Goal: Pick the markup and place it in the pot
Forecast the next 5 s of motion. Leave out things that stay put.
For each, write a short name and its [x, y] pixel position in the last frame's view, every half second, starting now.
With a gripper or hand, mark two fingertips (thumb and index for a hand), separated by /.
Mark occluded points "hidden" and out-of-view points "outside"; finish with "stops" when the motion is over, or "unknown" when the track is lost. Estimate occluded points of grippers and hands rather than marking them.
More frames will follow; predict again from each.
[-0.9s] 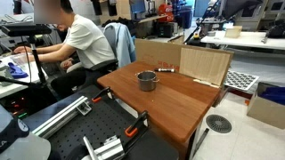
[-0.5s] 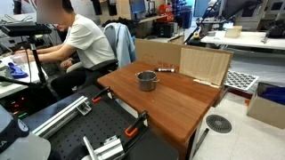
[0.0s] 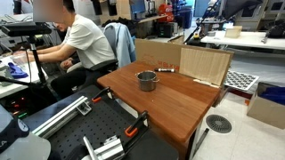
gripper: [114, 15]/[100, 15] [113, 15]/[100, 15] [123, 27]/[113, 18] [140, 37]/[135, 26] [150, 46]/[148, 38] [156, 58]/[154, 51] [158, 66]/[157, 60] [163, 71]/[160, 65] [164, 74]/[162, 68] [164, 71]/[163, 69] [165, 71]/[164, 69]

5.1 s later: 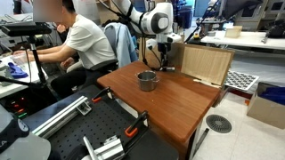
black and white marker: [165, 69] [162, 67] [151, 65] [143, 66] [139, 64] [139, 67] [141, 71] [143, 75] [143, 78] stops
human hand on the left: [19, 52]/[13, 54] [18, 53]/[13, 55] [16, 53]/[10, 53] [15, 53]/[9, 54] [17, 52]/[11, 53] [20, 51]/[15, 53] [22, 51]/[17, 52] [16, 52]/[10, 52] [17, 49]/[10, 47] [17, 51]/[11, 52] [17, 52]/[11, 52]
gripper: [165, 71]/[164, 69] [164, 68]/[163, 66] [152, 66]/[151, 65] [143, 68]/[141, 67] [140, 65]/[138, 63] [139, 72]/[137, 71] [141, 74]/[139, 72] [146, 78]/[143, 75] [149, 77]/[142, 72] [151, 71]/[143, 66] [150, 65]/[141, 60]

